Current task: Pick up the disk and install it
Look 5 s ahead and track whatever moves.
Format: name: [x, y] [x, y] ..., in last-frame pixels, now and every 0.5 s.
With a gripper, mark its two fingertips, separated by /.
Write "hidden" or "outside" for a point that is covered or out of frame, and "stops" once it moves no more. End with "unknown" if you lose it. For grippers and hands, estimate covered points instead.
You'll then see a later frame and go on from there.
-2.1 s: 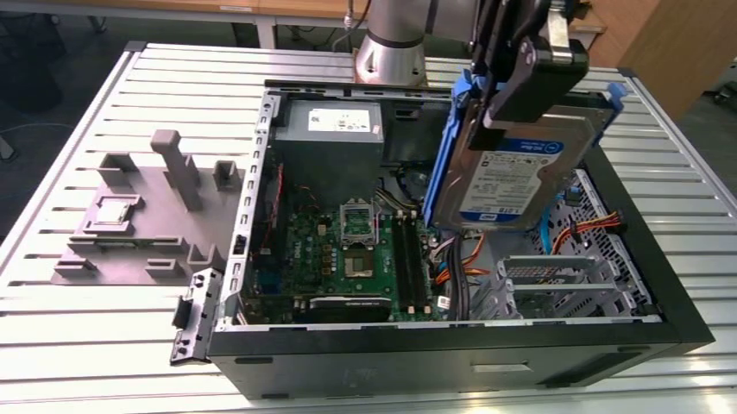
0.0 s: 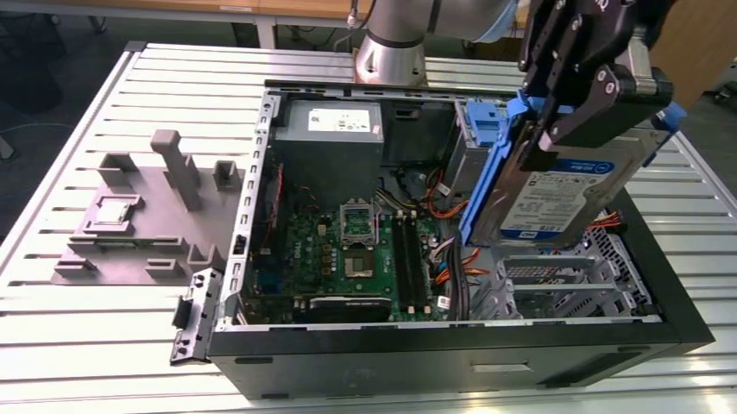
hard disk in blue caddy: [567, 176] [577, 182] [586, 187] [597, 193] [606, 199] [614, 205] [617, 208] [619, 211] [616, 214] [614, 217] [612, 219]
black two-finger gripper: [536, 167]/[531, 148] [546, 174]/[541, 155] [556, 180]/[551, 161] [568, 187]/[562, 167] [579, 194]/[572, 174] [586, 200]/[579, 181] [591, 204]/[584, 185] [594, 208]/[587, 189] [592, 212]/[585, 192] [590, 215]/[583, 195] [587, 217]/[581, 198]

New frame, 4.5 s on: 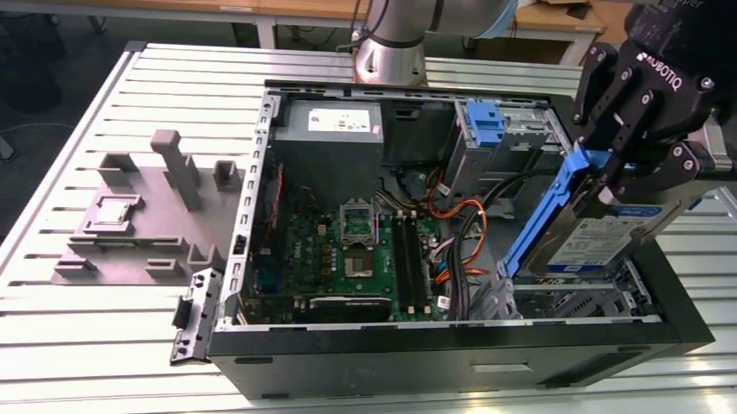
hard disk in blue caddy: [614, 217] [612, 219] [609, 222] [607, 224] [604, 227] [602, 229] [599, 232] [595, 236] [592, 240] [588, 243] [585, 246]
black two-finger gripper: [590, 215]/[583, 195] [587, 217]/[581, 198] [585, 220]/[578, 201] [583, 223]/[576, 204] [580, 226]/[574, 207] [578, 228]/[572, 210] [576, 231]/[570, 213] [573, 235]/[567, 216] [570, 238]/[564, 220] [566, 242]/[561, 224] [563, 246]/[558, 228]

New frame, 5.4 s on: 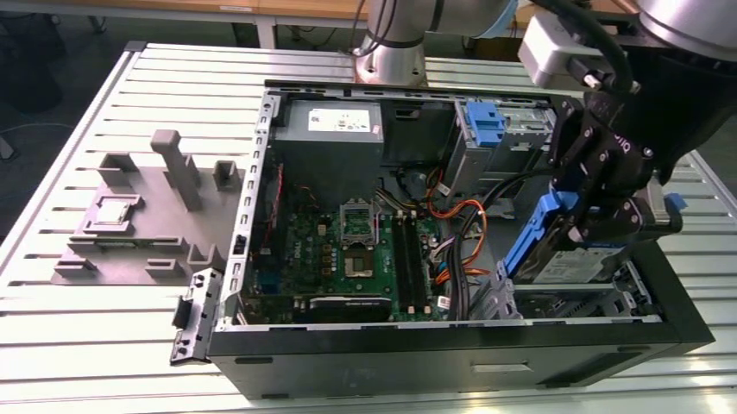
hard disk in blue caddy: [583, 248] [580, 251] [578, 254] [575, 256] [572, 259] [570, 261] [567, 264] [564, 267] [562, 269] [560, 271] [557, 274]
black two-finger gripper: [561, 248]/[556, 231] [558, 252]/[554, 234] [556, 255]/[552, 237] [554, 258]/[549, 241] [552, 261]/[547, 244] [549, 264]/[545, 246] [547, 267]/[542, 250] [544, 271]/[540, 253] [543, 273]/[538, 256] [541, 276]/[537, 259] [540, 278]/[535, 261]

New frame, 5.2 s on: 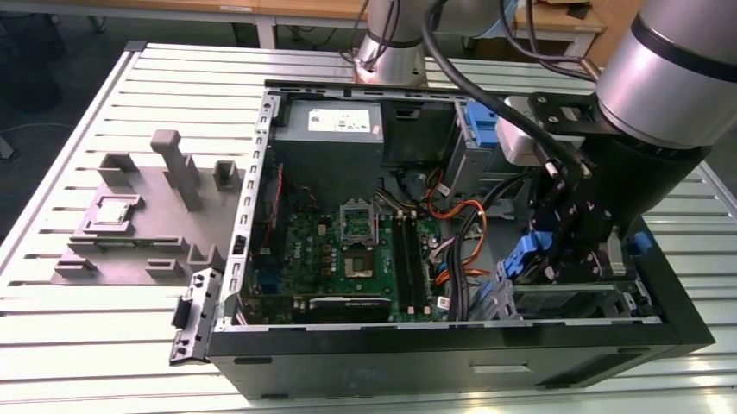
hard disk in blue caddy: [556, 275] [555, 276] [555, 276] [554, 279] [546, 287] stops

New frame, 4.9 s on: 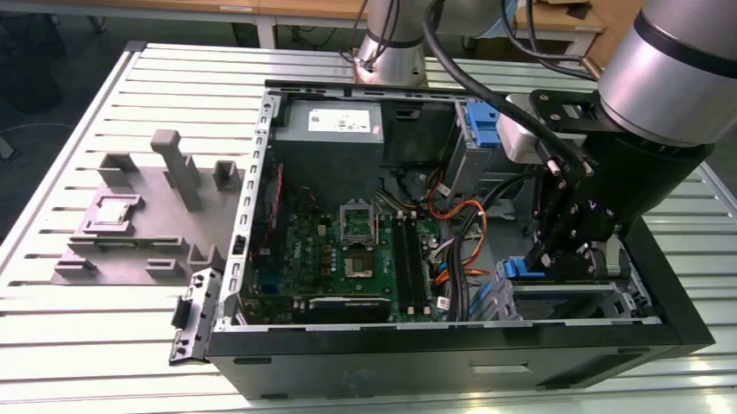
black two-finger gripper: [536, 271]/[532, 261] [538, 271]/[535, 260] [540, 269]/[536, 259] [542, 268]/[538, 257] [543, 265]/[539, 255] [550, 265]/[546, 255] [559, 266]/[556, 255] [567, 265]/[564, 255] [571, 262]/[567, 253] stops

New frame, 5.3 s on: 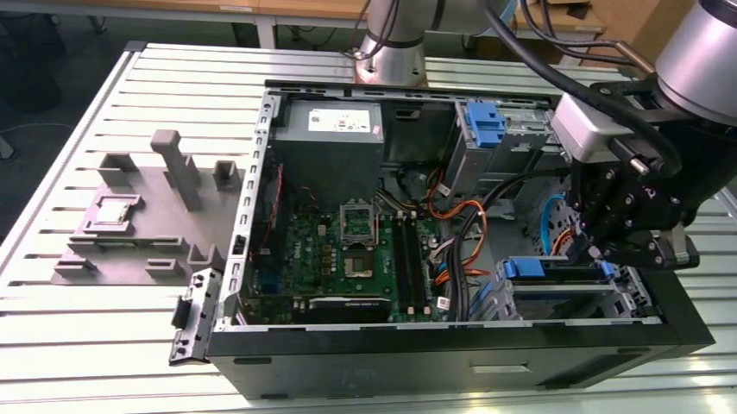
black two-finger gripper: [578, 263]/[575, 254] [582, 262]/[579, 253] [587, 260]/[584, 250] [589, 254]/[586, 245] [590, 251]/[587, 241] [592, 248]/[588, 239] [592, 247]/[588, 237] [593, 246]/[588, 237] [593, 245]/[588, 236] [596, 240]/[591, 232] [599, 235]/[594, 226]

